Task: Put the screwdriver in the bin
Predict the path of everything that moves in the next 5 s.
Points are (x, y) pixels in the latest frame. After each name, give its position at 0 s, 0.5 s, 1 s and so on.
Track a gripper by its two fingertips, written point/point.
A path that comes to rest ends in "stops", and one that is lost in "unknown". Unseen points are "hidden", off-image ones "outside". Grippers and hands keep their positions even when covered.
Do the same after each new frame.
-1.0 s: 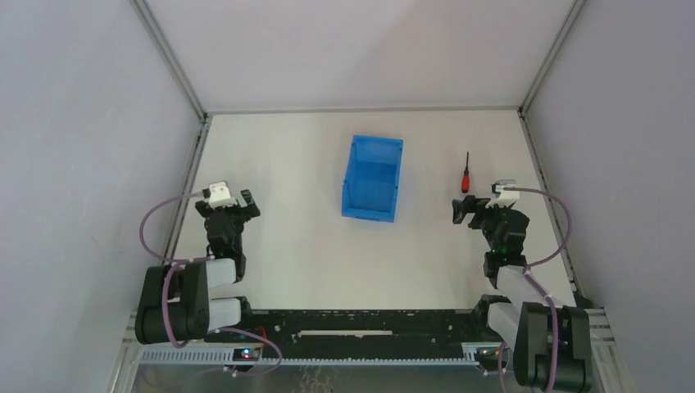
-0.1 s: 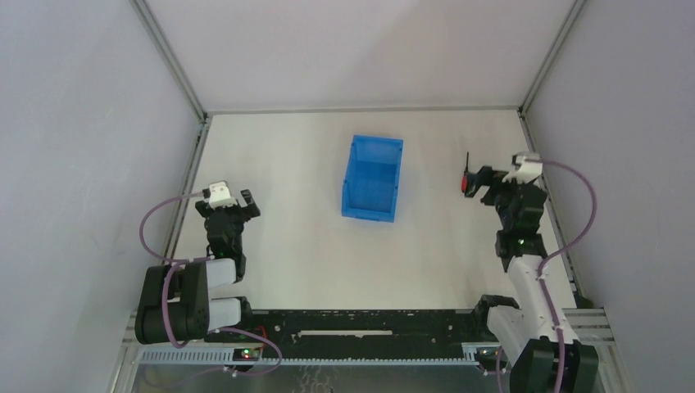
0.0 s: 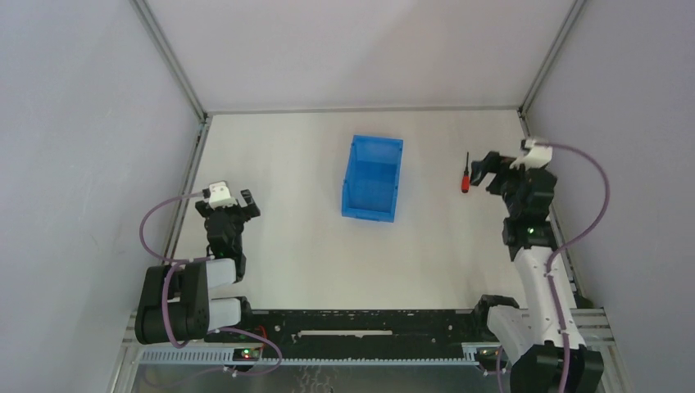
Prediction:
red-handled screwdriver: (466, 173) (466, 173) (466, 173) (466, 173) (466, 173) (466, 173) (470, 162) (479, 150) (470, 130) (422, 103) (378, 97)
right gripper: (474, 182)/(492, 191) (471, 170)/(491, 178) (463, 171)/(487, 179) (453, 174)/(483, 182) (453, 184)/(478, 190) (454, 186)/(472, 189) (462, 178)/(473, 180) (471, 168)/(481, 170) (463, 152)/(473, 155) (418, 132)/(428, 135) (378, 129)/(387, 131)

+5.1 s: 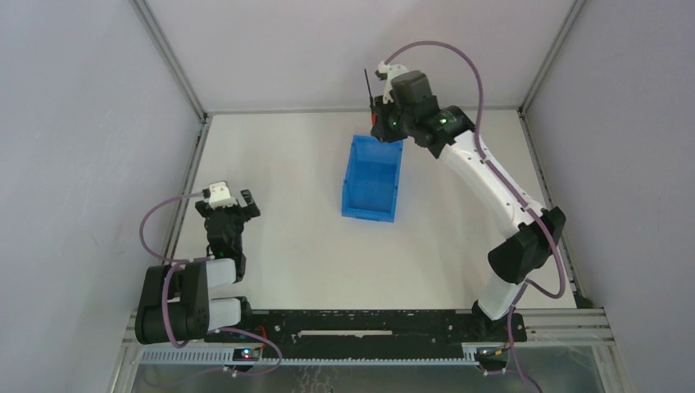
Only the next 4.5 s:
red-handled screwdriver: (370, 102) (367, 143) (368, 163) (369, 173) (369, 180) stops
right gripper: (371, 132)/(381, 134) (367, 169)/(377, 168) (366, 186)/(376, 185) (368, 194)/(377, 192) (368, 198)/(378, 196) (365, 197)/(381, 194) (360, 188)/(383, 185) (367, 173)/(392, 171) (399, 159)/(421, 160) (430, 145)/(450, 149)

